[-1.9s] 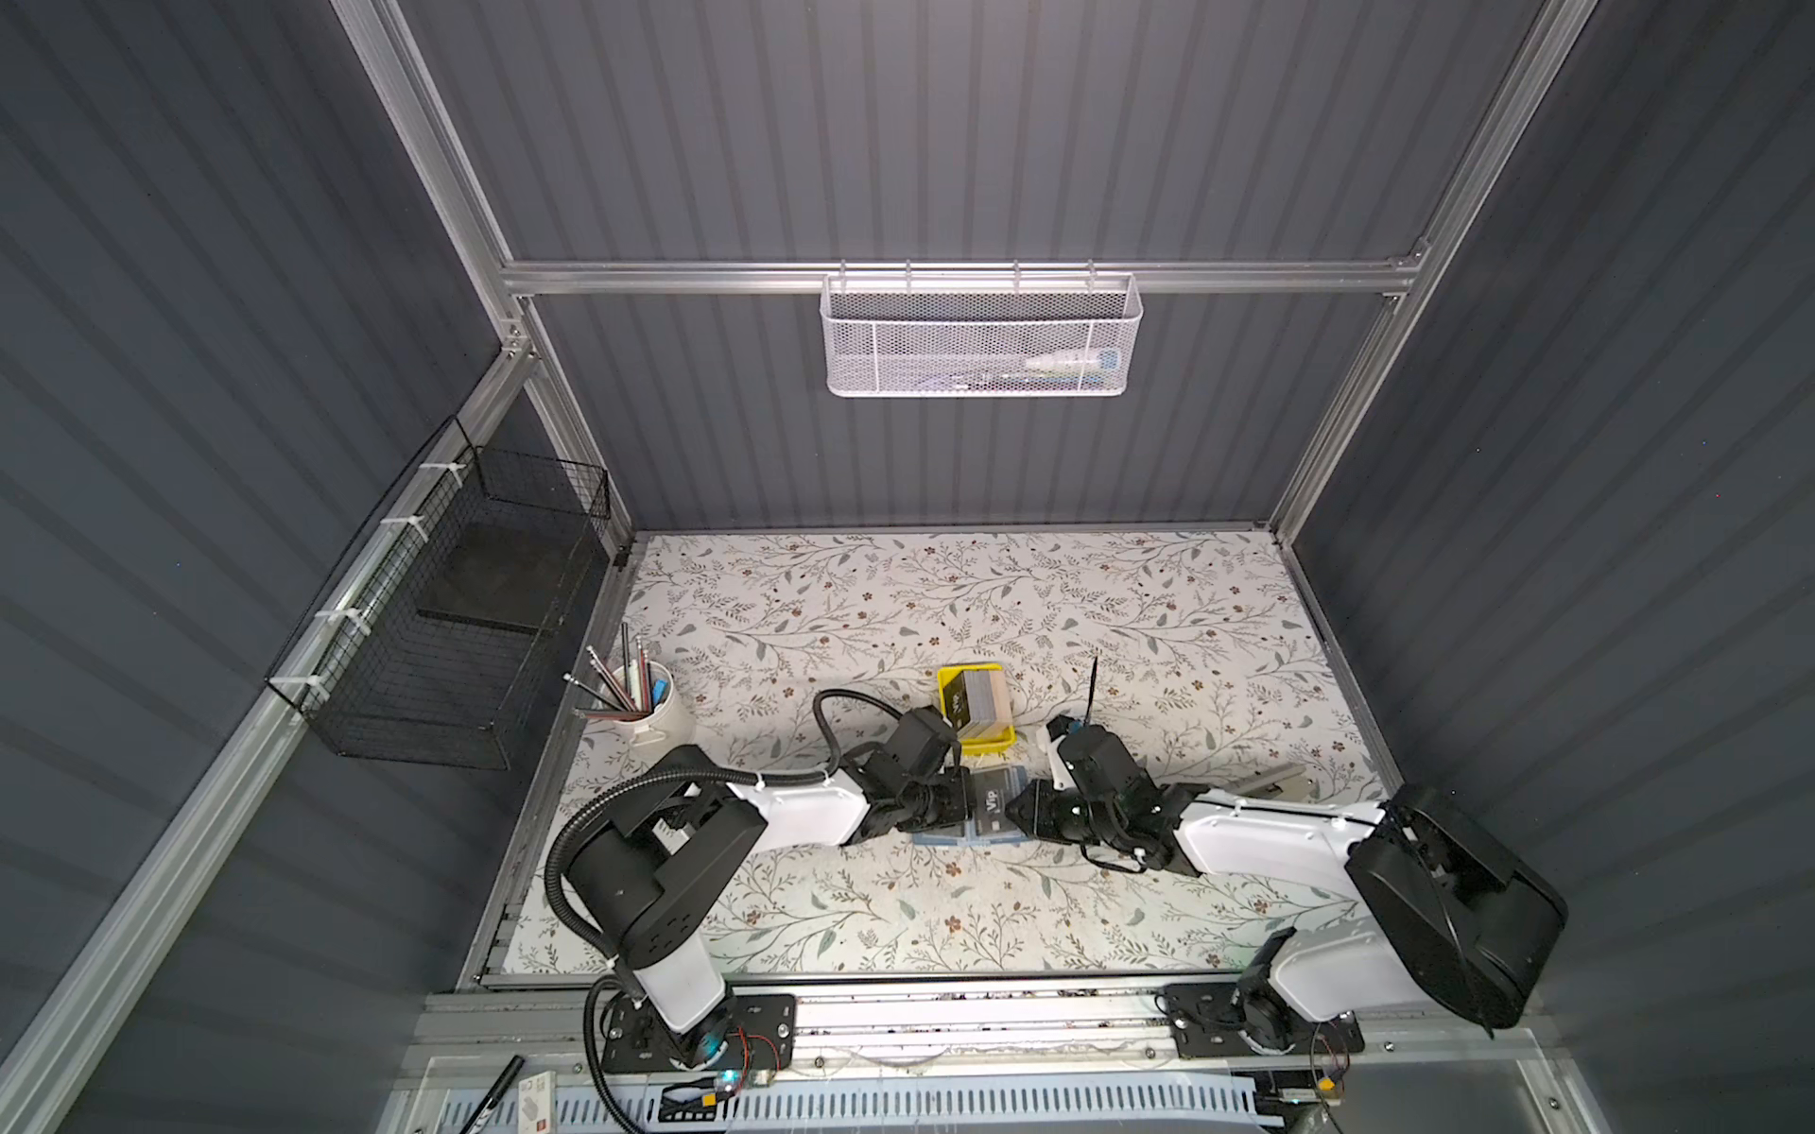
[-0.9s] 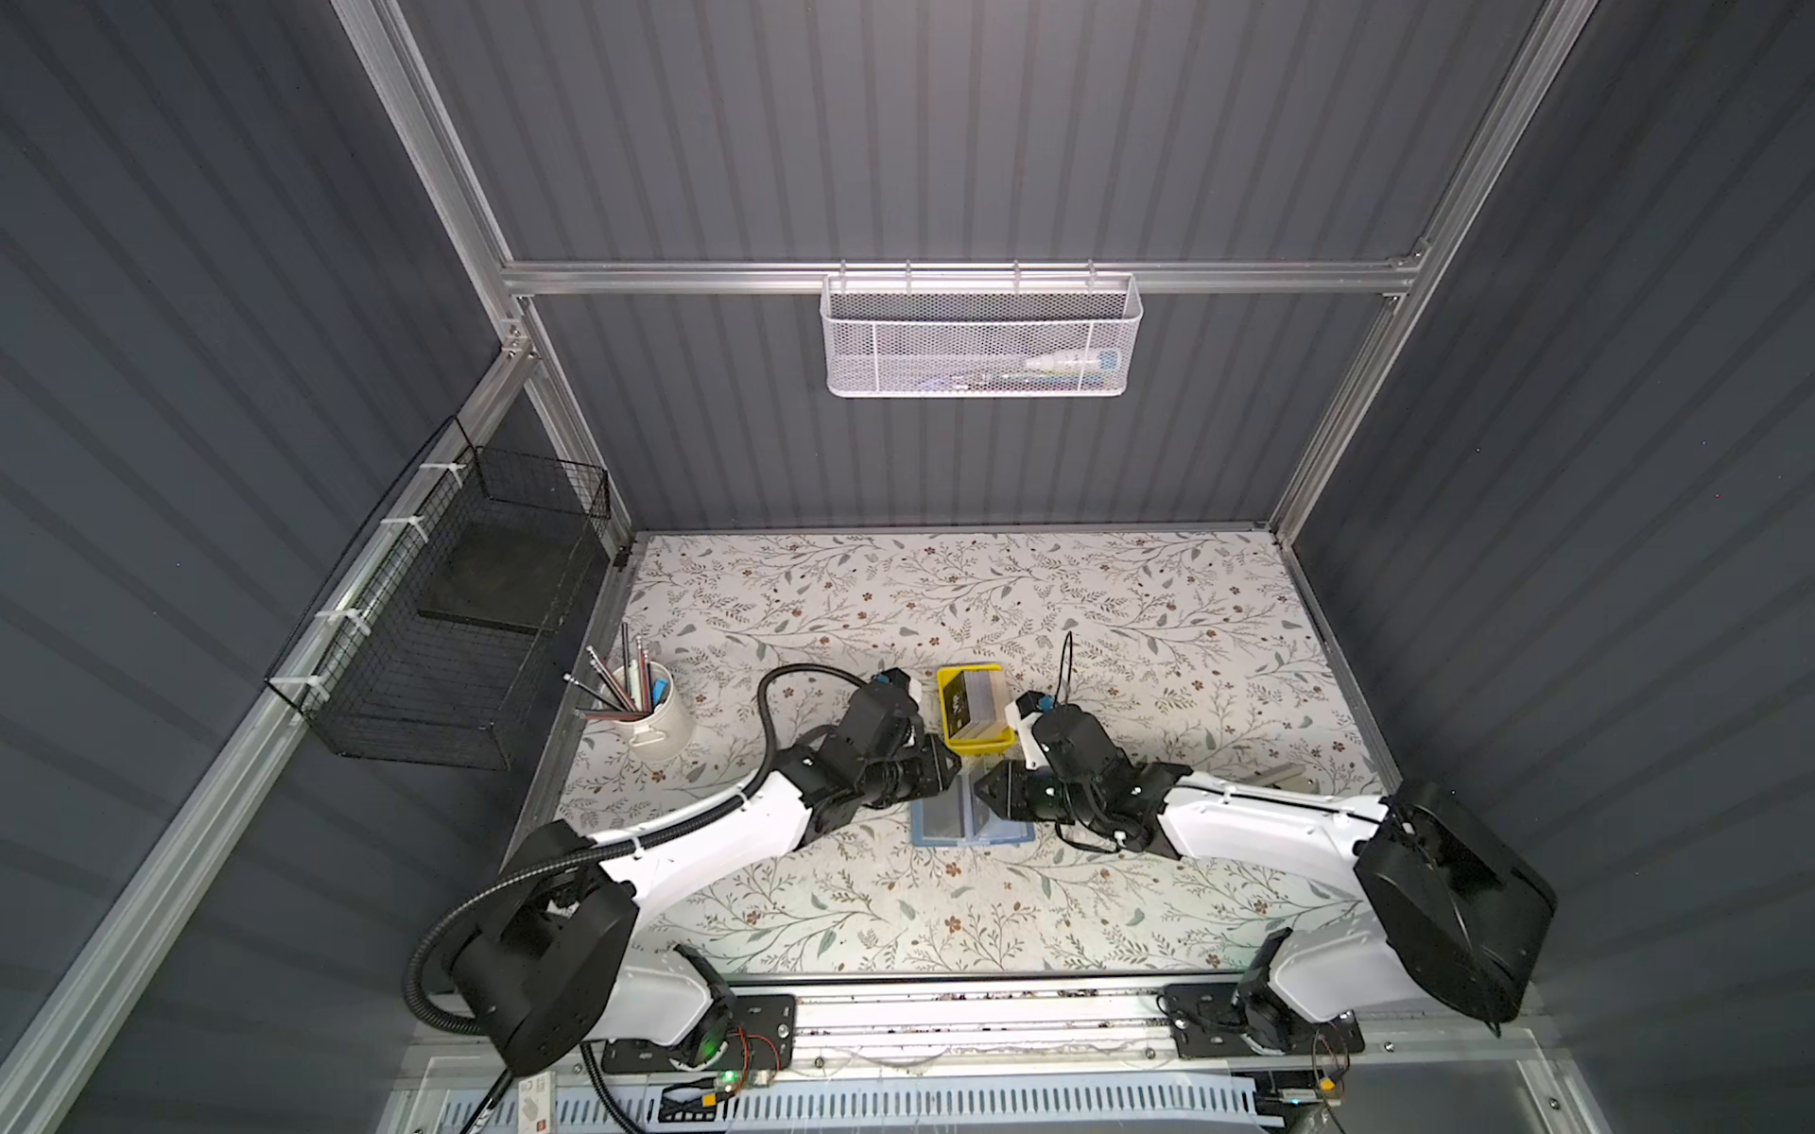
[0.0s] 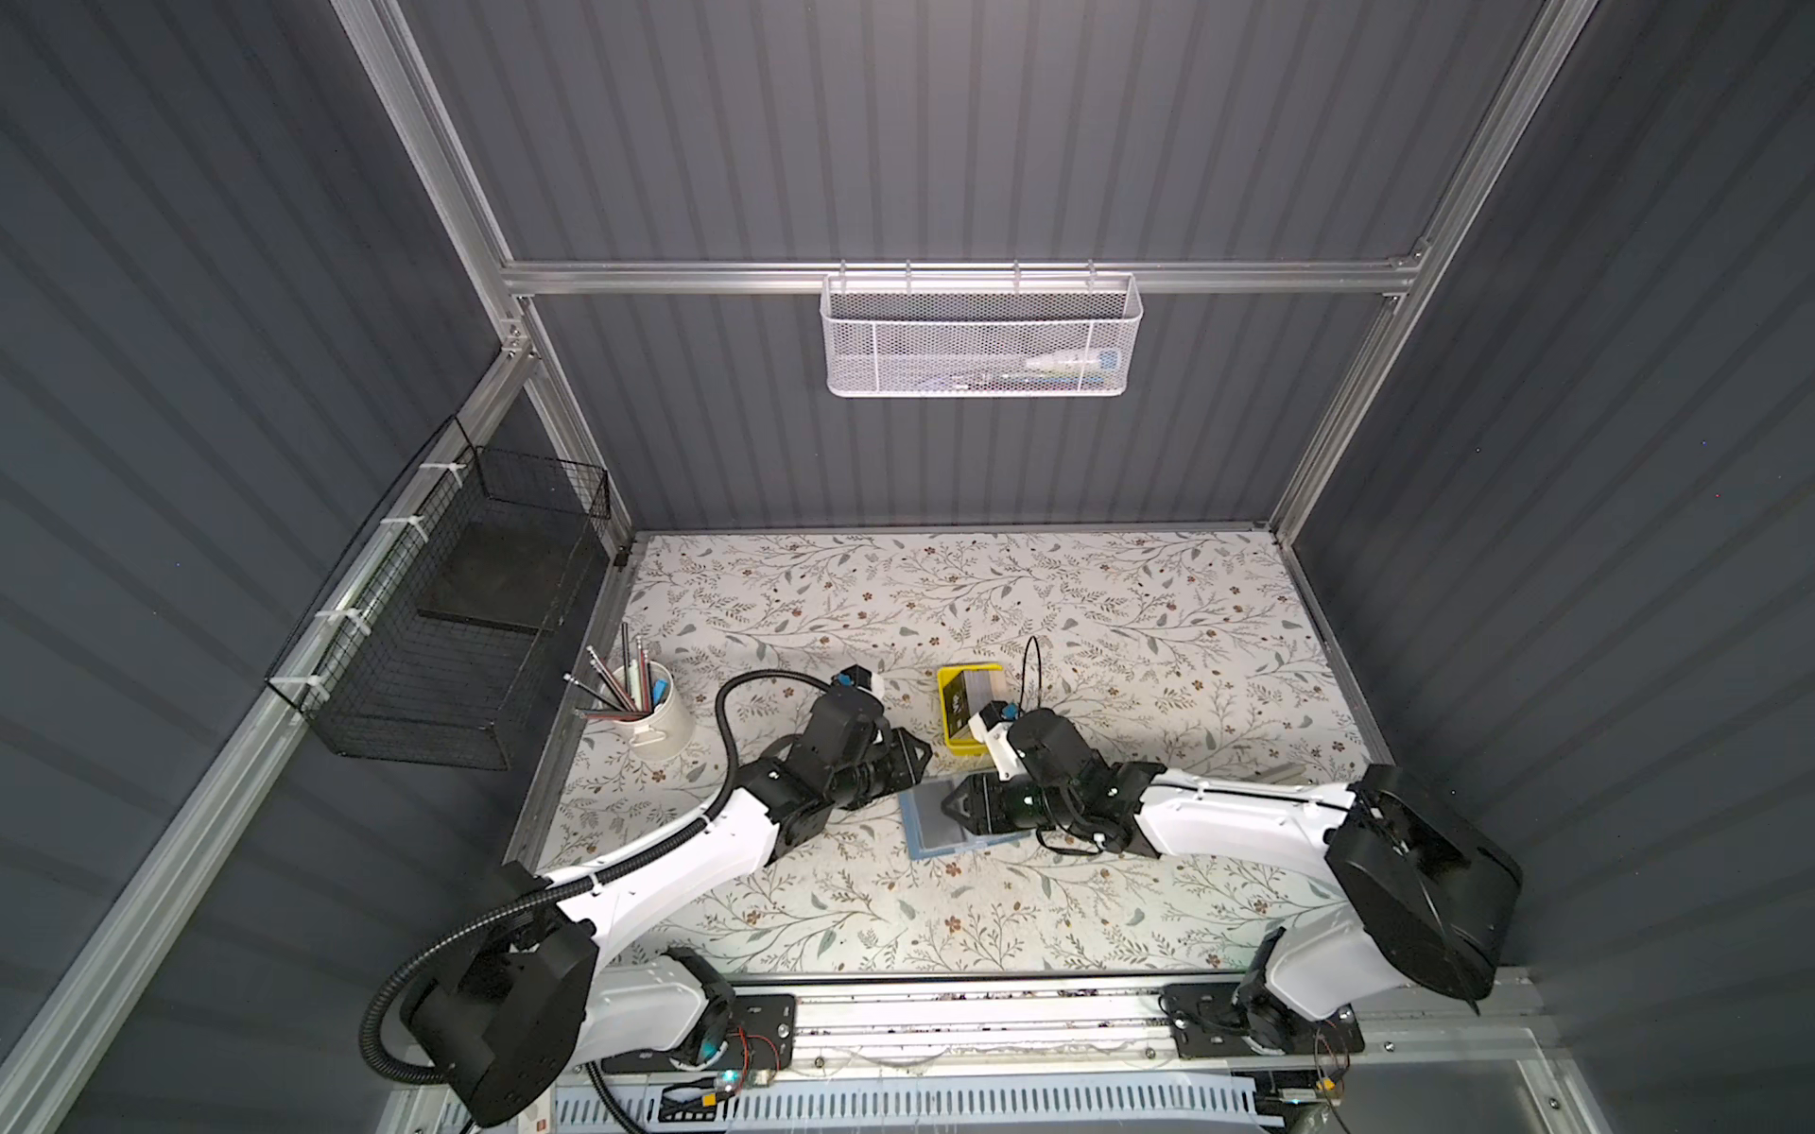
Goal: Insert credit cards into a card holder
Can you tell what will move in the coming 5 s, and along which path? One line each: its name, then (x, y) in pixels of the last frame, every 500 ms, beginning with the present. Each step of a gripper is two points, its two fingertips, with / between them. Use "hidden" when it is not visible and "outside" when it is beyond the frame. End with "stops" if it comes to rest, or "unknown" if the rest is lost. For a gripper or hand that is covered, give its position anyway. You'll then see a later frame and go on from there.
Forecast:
robot's left gripper: (916, 754)/(929, 750) (918, 765)/(933, 762) (929, 758)/(944, 757) (942, 733)/(958, 733) (938, 723)/(953, 721) (939, 719)/(952, 717) (941, 720)/(953, 717) (943, 719)/(954, 717) (944, 706)/(955, 704) (951, 712)/(962, 710) (958, 710)/(970, 707)
robot's right gripper: (943, 808)/(962, 806) (954, 784)/(976, 781) (994, 765)/(1023, 764) (1004, 738)/(1041, 740) (979, 694)/(1027, 697) (968, 700)/(1022, 702) (964, 701)/(1018, 702) (965, 705)/(1020, 706) (969, 712)/(1023, 713) (979, 720)/(1034, 720) (990, 722)/(1046, 723)

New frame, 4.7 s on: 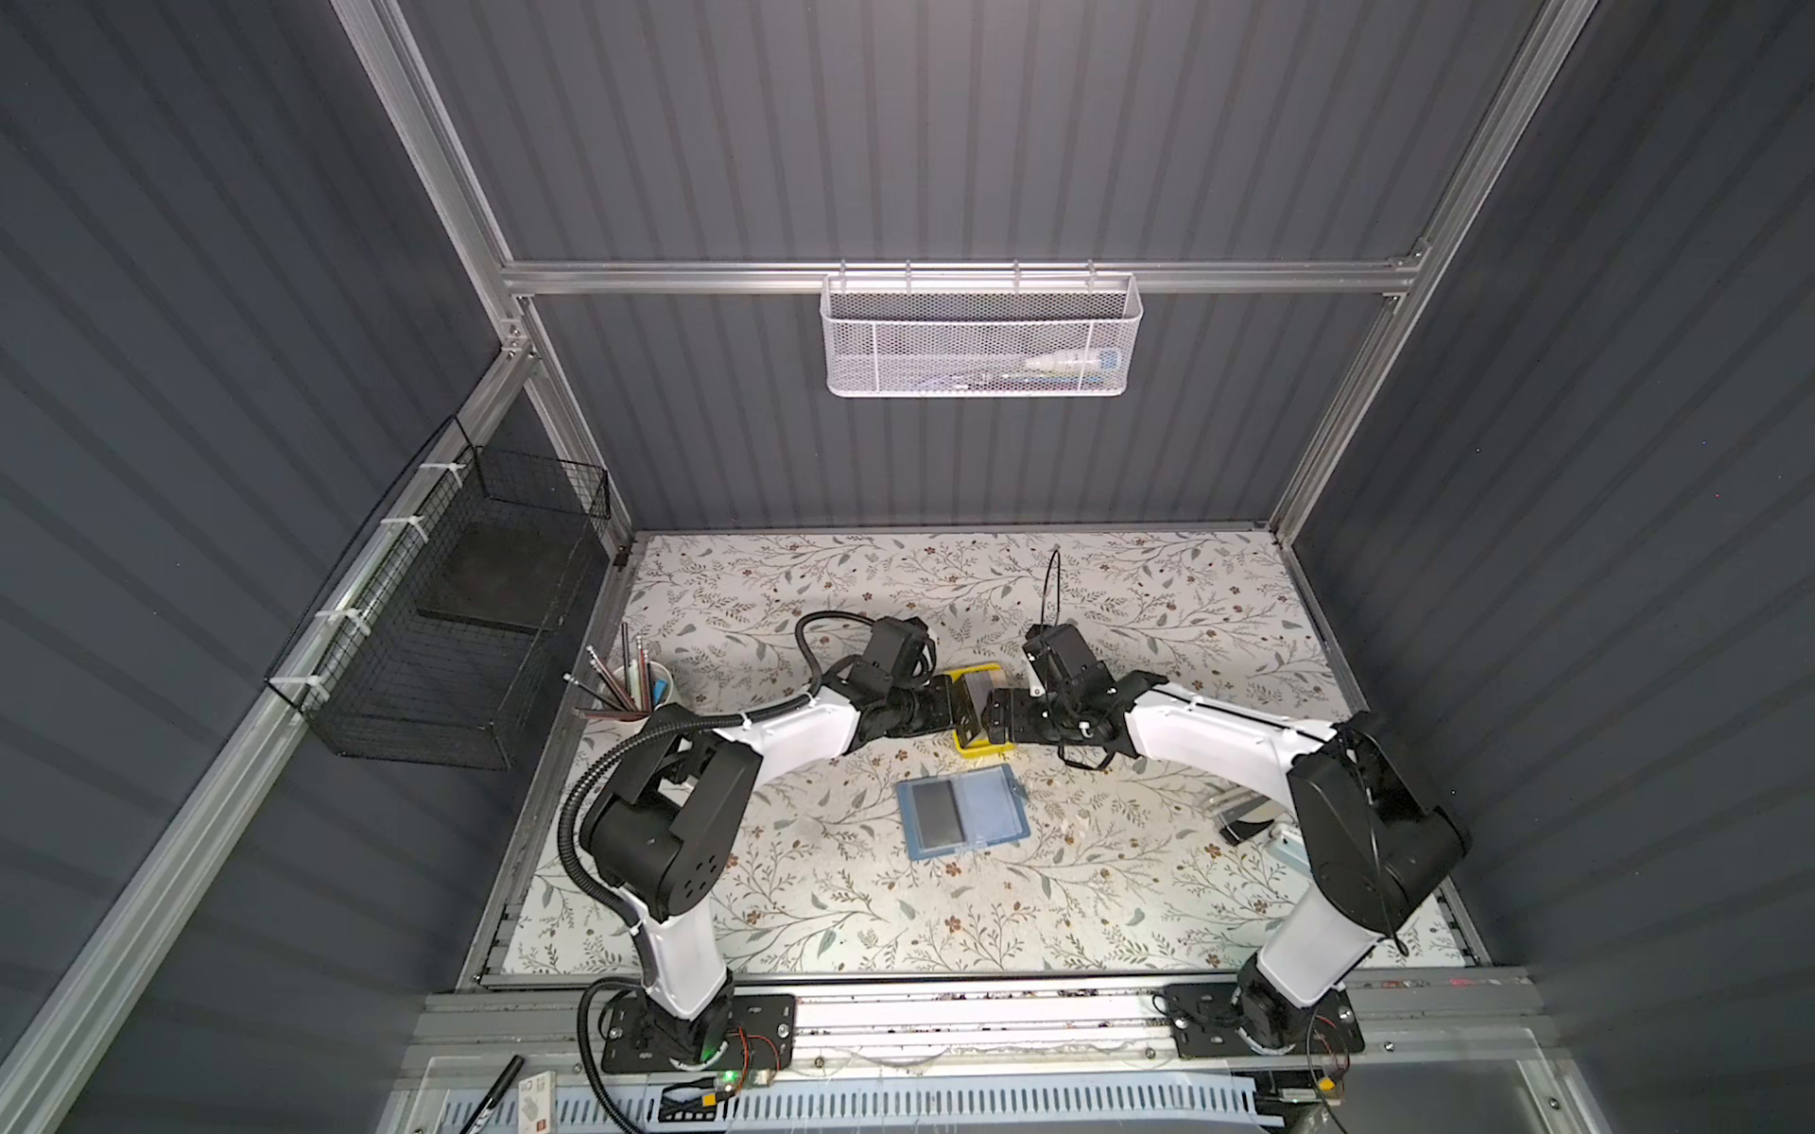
robot's left gripper: (953, 710)/(965, 708) (964, 713)/(977, 710) (975, 715)/(988, 712) (981, 712)/(993, 709) stops

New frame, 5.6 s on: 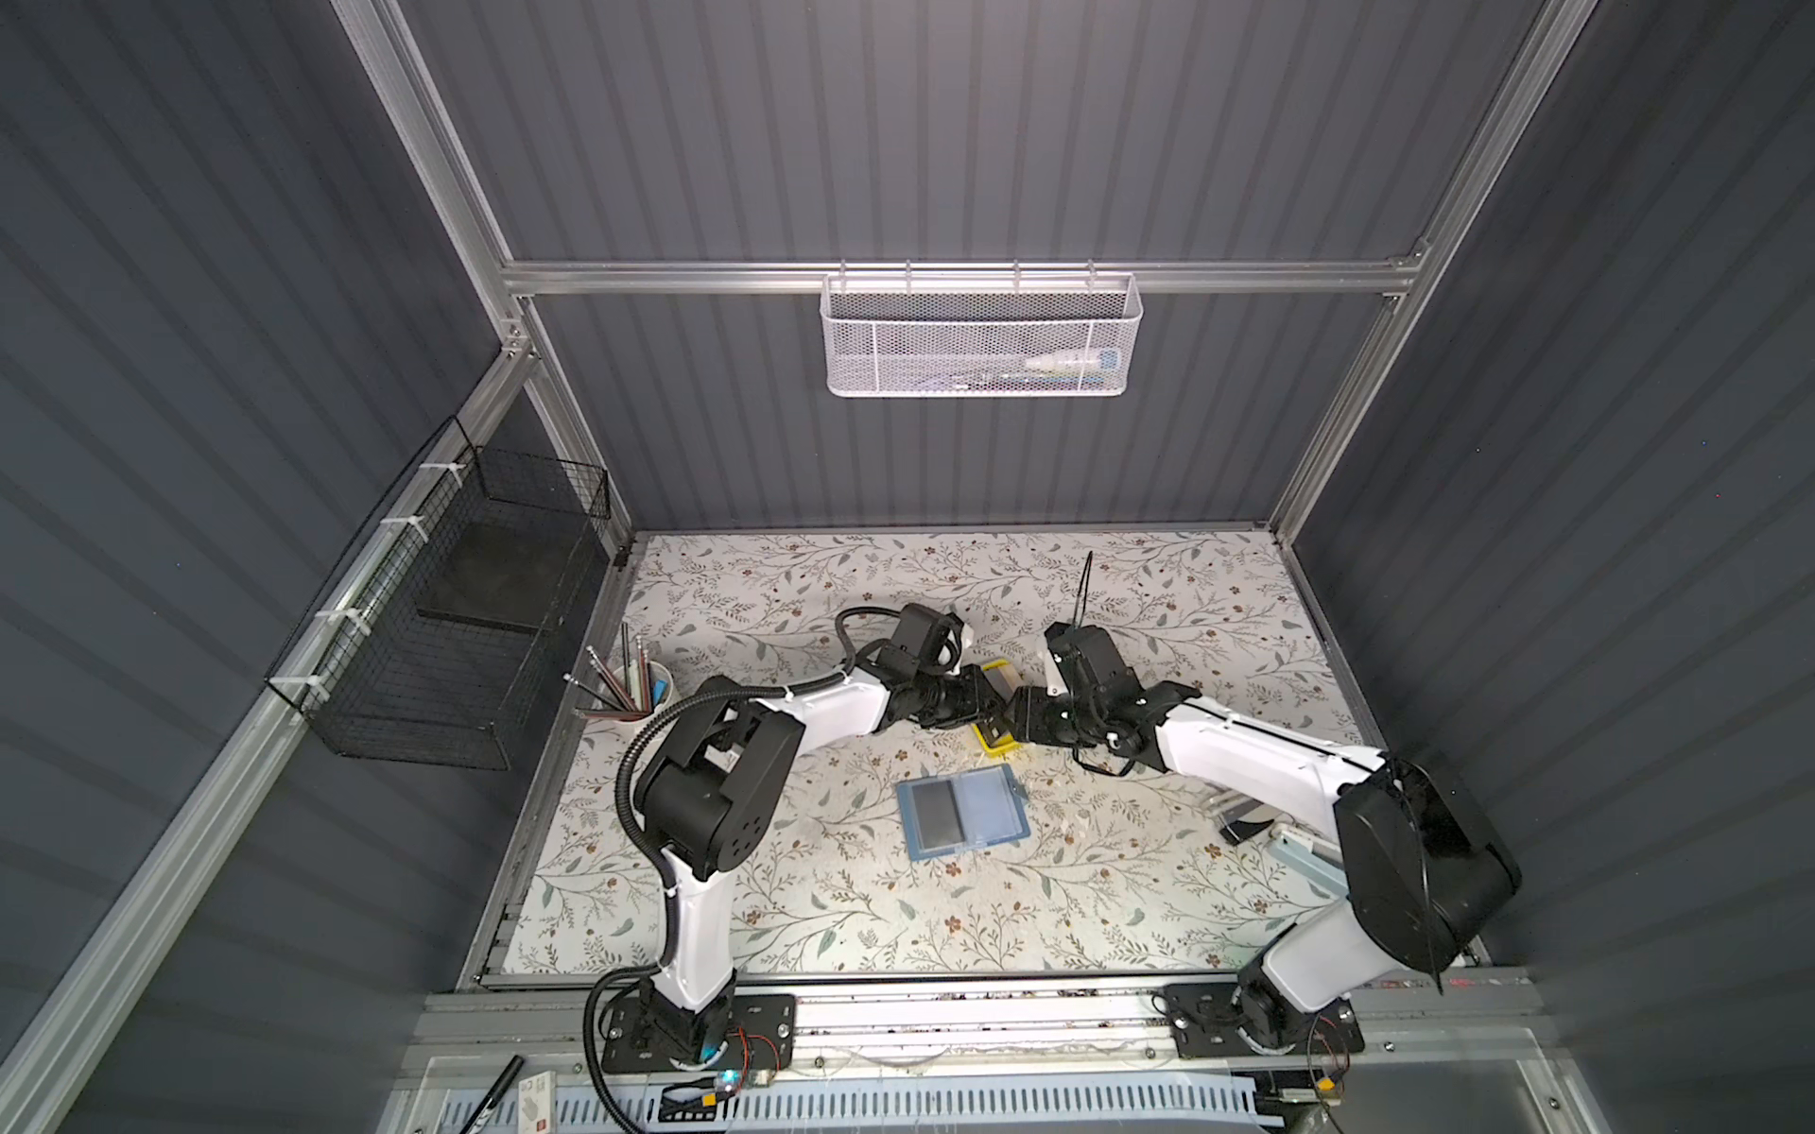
robot's left gripper: (992, 710)/(1005, 706) (987, 710)/(1002, 706) (968, 696)/(985, 692) (951, 726)/(968, 723) stops

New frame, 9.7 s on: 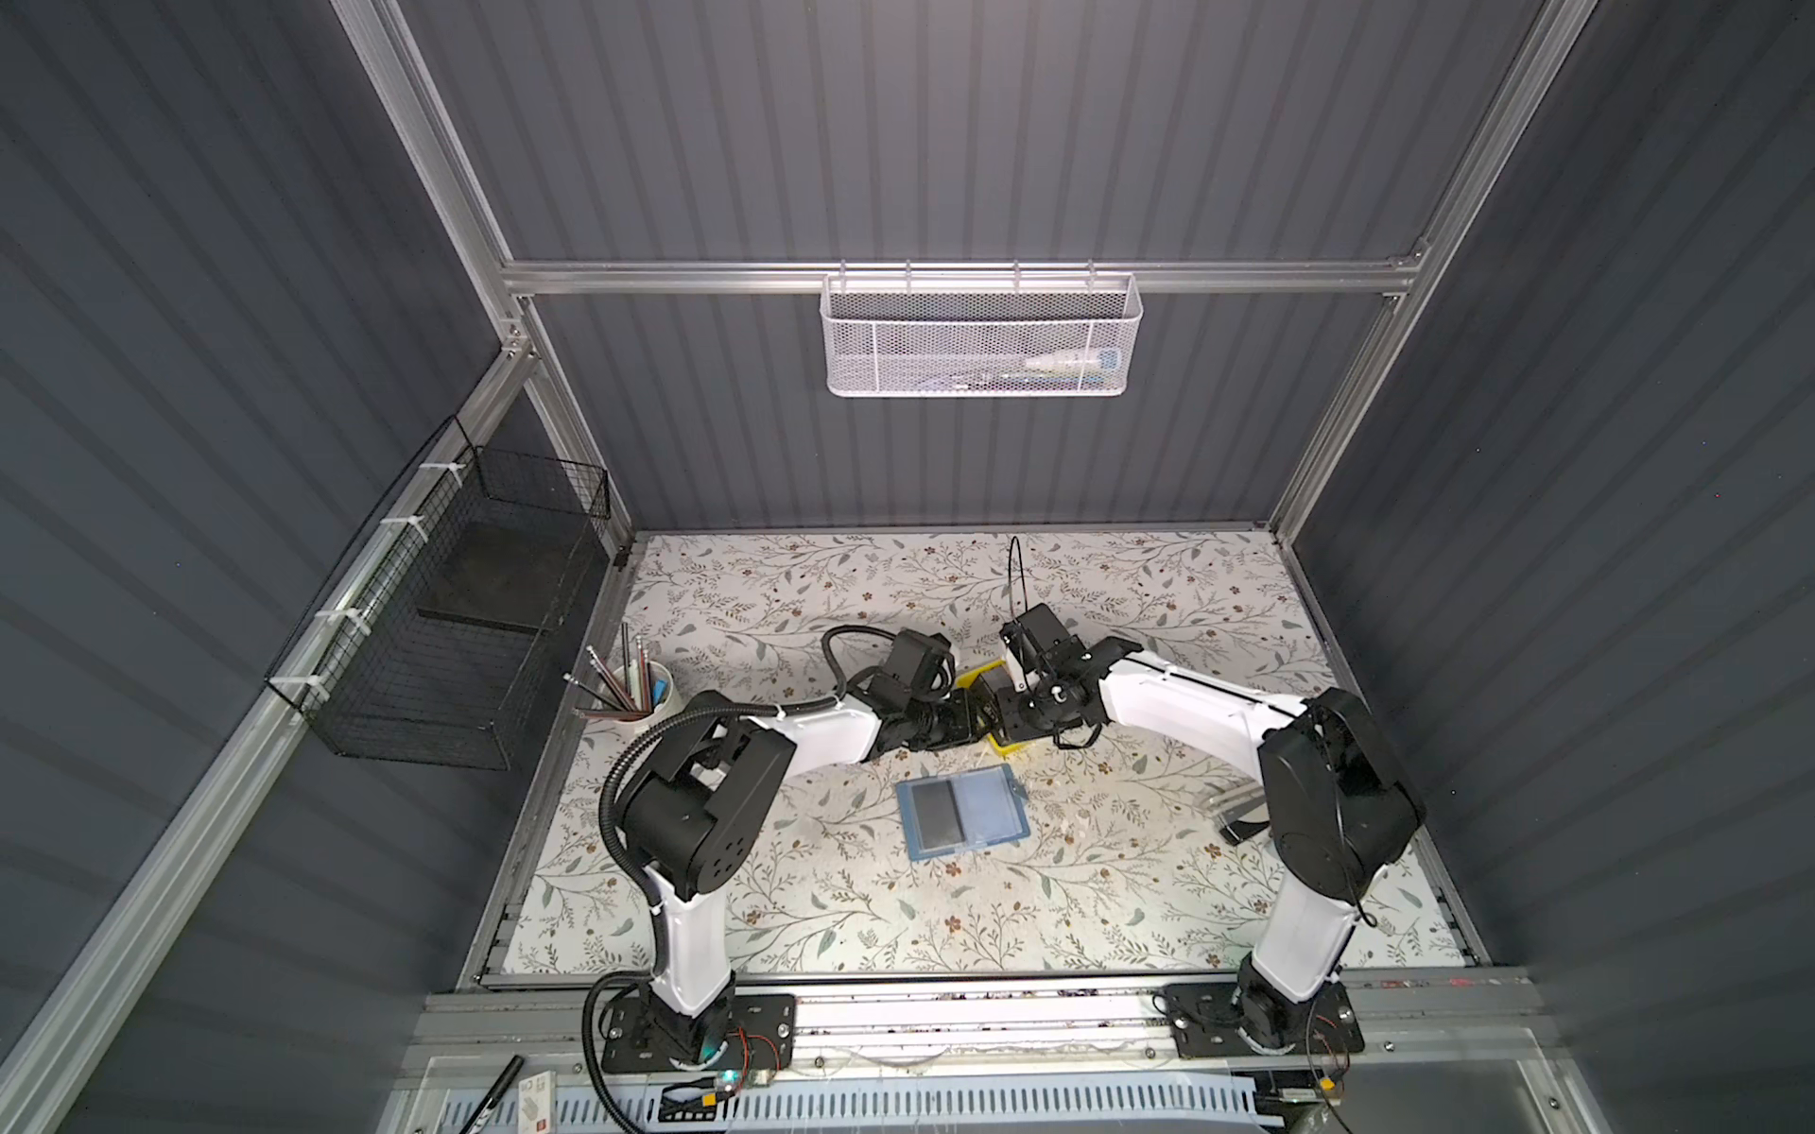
black credit card: (993, 706) (993, 706) (993, 706) (993, 706) (993, 707) (993, 708) (994, 705) (1010, 720) (1018, 740) (1022, 758) (1017, 765)
robot's left gripper: (975, 728)/(992, 725) (976, 727)/(993, 724) (976, 727)/(993, 724) (971, 722)/(987, 718) (956, 733)/(973, 730) (960, 731)/(976, 728) (962, 731)/(977, 728) (962, 752)/(977, 749) (972, 776)/(985, 773) (984, 777)/(993, 775) (988, 778)/(997, 776)
robot's right gripper: (1004, 724)/(1016, 722) (1005, 723)/(1012, 721) (1005, 723)/(1011, 722) (999, 729)/(1006, 727) (992, 721)/(1000, 718) (994, 722)/(998, 721) (998, 708)/(998, 708) (1018, 722)/(1018, 722) (1037, 741)/(1037, 741) (1045, 776)/(1045, 776) (1036, 786)/(1036, 786)

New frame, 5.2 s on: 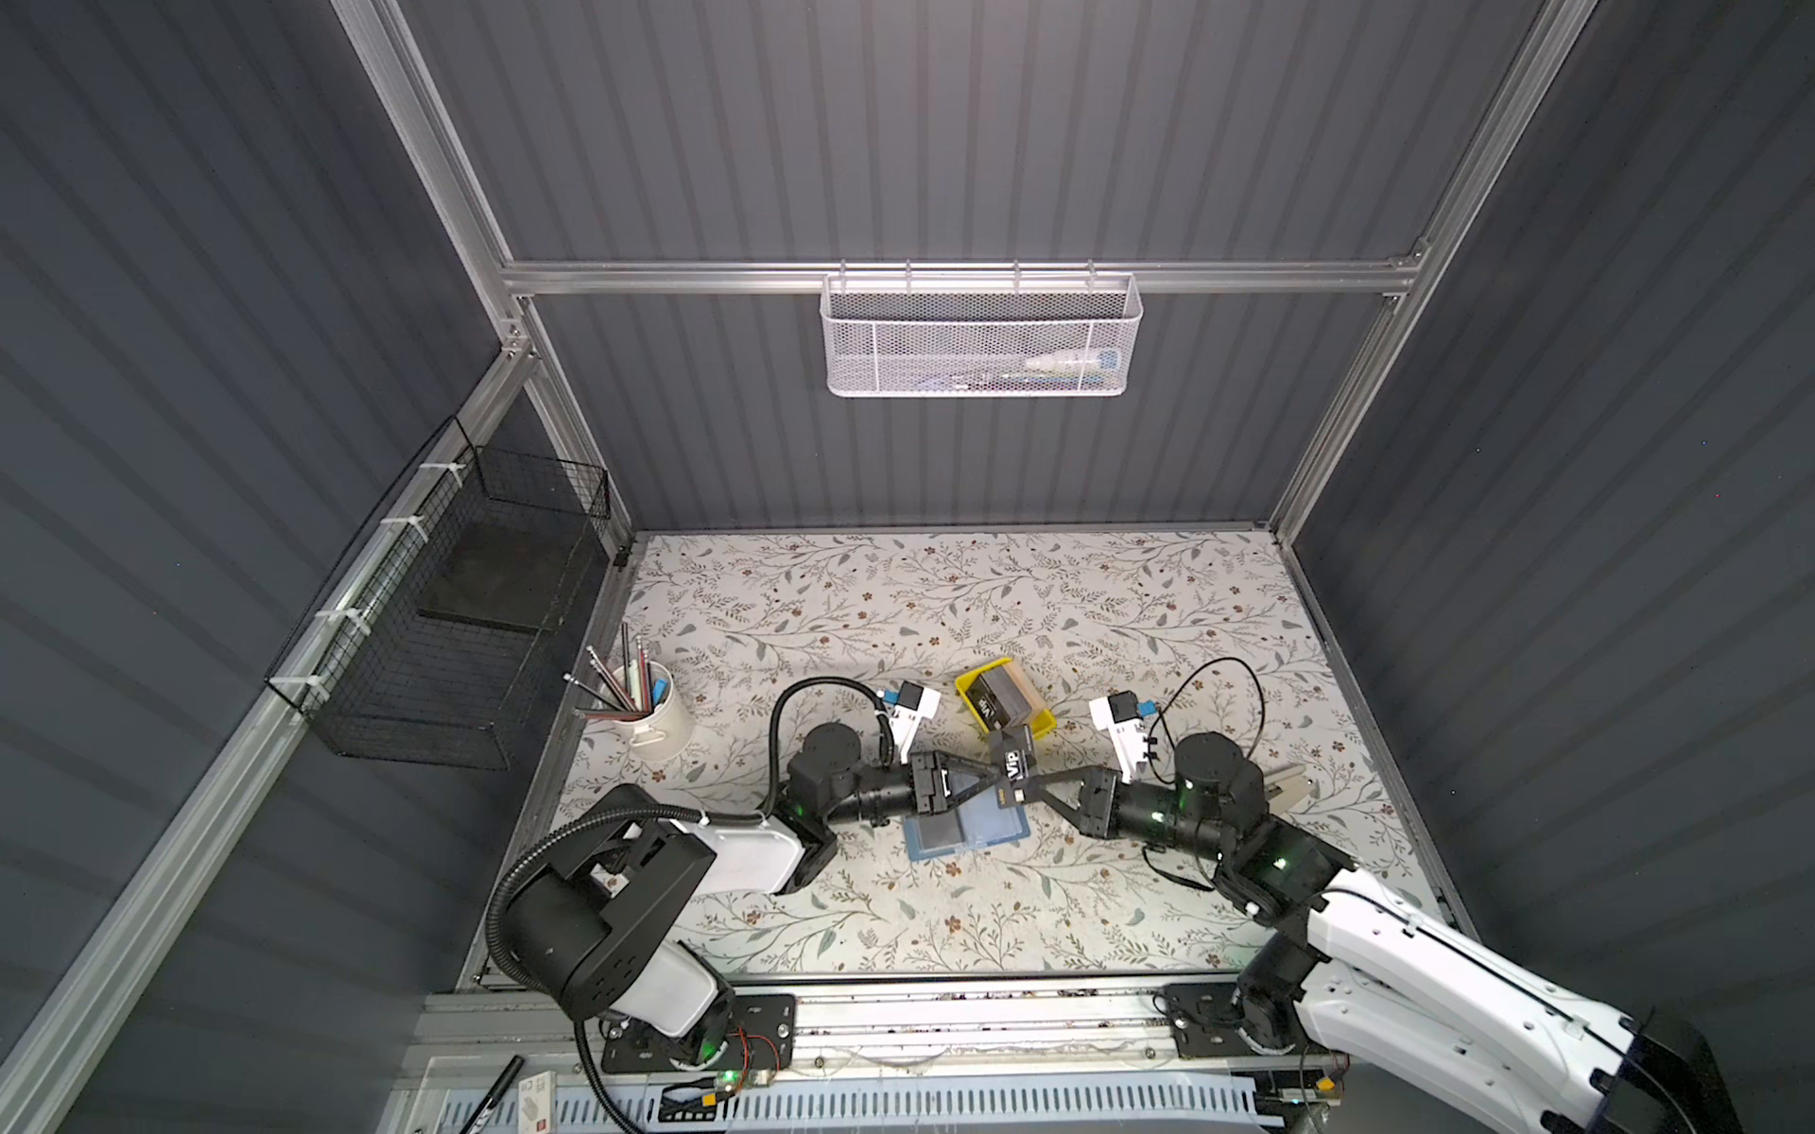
black credit card: (1012, 765) (1009, 765) (1006, 765) (998, 770) (976, 789) (950, 800) stops
robot's left gripper: (992, 777)/(999, 775) (996, 779)/(1001, 777) (997, 777)/(999, 776) (997, 778)/(997, 778) (968, 796)/(968, 796) (939, 811)/(939, 811) stops
robot's right gripper: (1032, 784)/(1032, 784) (1028, 785)/(1028, 785) (1026, 785)/(1026, 785) (1026, 787)/(1030, 789) (1028, 793)/(1038, 794) (1022, 816)/(1034, 817) stops

